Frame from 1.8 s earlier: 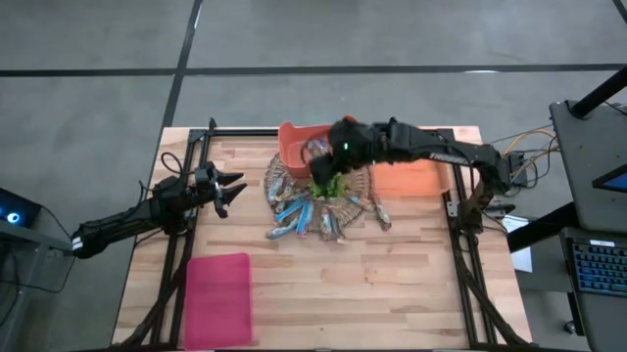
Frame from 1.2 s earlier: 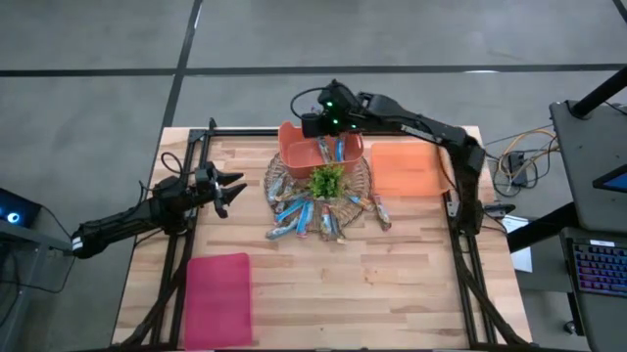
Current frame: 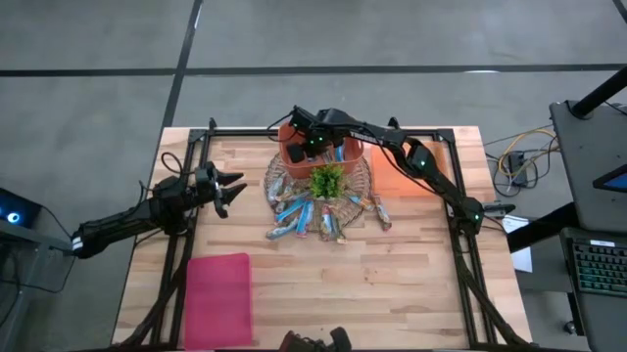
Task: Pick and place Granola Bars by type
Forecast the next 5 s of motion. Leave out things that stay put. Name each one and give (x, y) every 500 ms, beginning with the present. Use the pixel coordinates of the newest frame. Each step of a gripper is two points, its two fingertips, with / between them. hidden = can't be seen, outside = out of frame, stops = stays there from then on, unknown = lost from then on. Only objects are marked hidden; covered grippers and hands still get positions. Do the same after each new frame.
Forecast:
robot's right gripper: (310, 154)/(310, 154) (309, 155)/(314, 153) (309, 141)/(319, 137) (312, 147)/(322, 142) (327, 158)/(337, 151) (335, 194)/(348, 180) (354, 232)/(366, 220) (362, 231)/(377, 222) (368, 218)/(387, 213) (371, 221)/(389, 216) (374, 224)/(387, 220)

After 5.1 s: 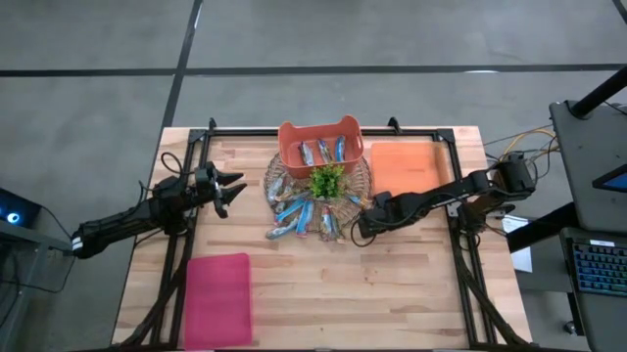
pink and blue granola bar: hidden hidden hidden hidden (357, 169) (330, 175) (306, 179) (271, 192) (247, 201) (223, 210) (223, 210)
robot's right gripper: (375, 224)/(387, 221) (381, 222)/(381, 222) (380, 214)/(380, 214) (377, 198)/(377, 197) (367, 182)/(367, 182) (343, 186)/(344, 186) (316, 188)/(316, 188) (281, 202)/(281, 202) (247, 214)/(247, 214) (239, 216)/(239, 216) (239, 216)/(239, 216)

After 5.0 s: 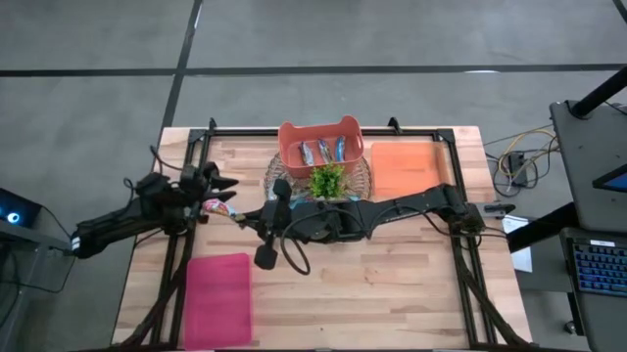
robot's left gripper: (241, 184)/(239, 193) (227, 183)/(221, 194) (229, 183)/(223, 195) (218, 179)/(211, 191) (226, 177)/(220, 188) (241, 193)/(237, 207) (249, 210)/(247, 226) (244, 217)/(239, 235) (241, 211)/(237, 230) (244, 208)/(240, 227) (245, 211)/(244, 222)

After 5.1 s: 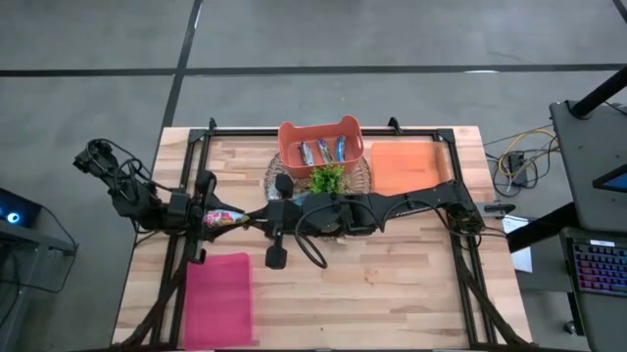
pink and blue granola bar: (226, 218) (226, 216) (230, 222) (234, 232) (229, 247) (224, 260) (220, 268) (218, 274) (217, 277) stops
robot's left gripper: (245, 212)/(244, 221) (243, 212)/(243, 214) (246, 219)/(246, 221) (246, 231)/(246, 232) (232, 247)/(232, 247) (219, 255)/(220, 256) (219, 268)/(219, 269) (213, 272)/(213, 272) (208, 273)/(209, 275) (210, 273)/(214, 280) (212, 274)/(216, 282)
robot's right gripper: (242, 218)/(242, 217) (248, 221)/(249, 215) (283, 230)/(286, 209) (298, 235)/(301, 212) (329, 239)/(332, 216) (355, 241)/(357, 217) (361, 241)/(363, 217) stops

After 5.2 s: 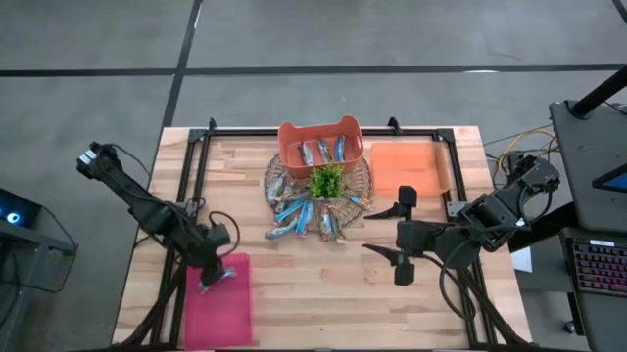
light blue granola bar: (282, 229) (282, 229) (282, 229) (282, 229) (282, 229) (282, 229) (283, 228) (285, 227) (286, 221) (291, 202) (301, 189)
robot's left gripper: (222, 263)/(225, 271) (243, 204)/(248, 213) (252, 205)/(259, 219) (268, 215)/(275, 228) (272, 224)/(278, 237) (271, 227)/(278, 238) (272, 229)/(276, 236) (275, 233)/(275, 233) (276, 224)/(276, 224) (281, 207)/(281, 207) (298, 197)/(298, 197)
robot's right gripper: (363, 243)/(364, 219) (362, 233)/(367, 208) (354, 231)/(360, 205) (347, 215)/(349, 190) (350, 200)/(350, 177) (350, 203)/(348, 180) (350, 202)/(348, 181) (352, 199)/(351, 179) (352, 199)/(350, 178) (346, 172)/(350, 151) (345, 166)/(349, 145)

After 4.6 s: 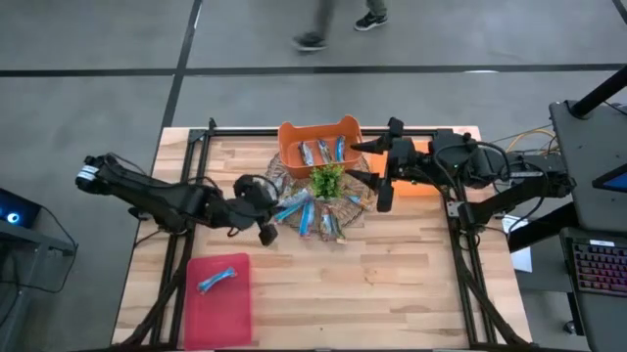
light blue granola bar: (293, 198) (303, 187) (310, 179) (314, 178) (319, 174) (325, 168) (326, 167) (346, 163) (402, 141) (435, 128) (450, 145)
robot's left gripper: (284, 205)/(284, 205) (299, 193)/(299, 193) (307, 181)/(307, 181) (314, 184)/(314, 184) (319, 184)/(319, 184) (326, 183)/(326, 183) (323, 175)/(323, 176) (293, 157)/(301, 169) (270, 149)/(279, 162) (273, 163)/(279, 176) (273, 165)/(279, 178)
robot's right gripper: (345, 170)/(350, 149) (344, 168)/(347, 145) (324, 178)/(328, 154) (320, 183)/(323, 159) (320, 182)/(323, 162) (320, 180)/(322, 167) (321, 174)/(321, 173) (341, 165)/(341, 164) (403, 132)/(403, 132) (439, 139)/(439, 139) (445, 142)/(445, 142)

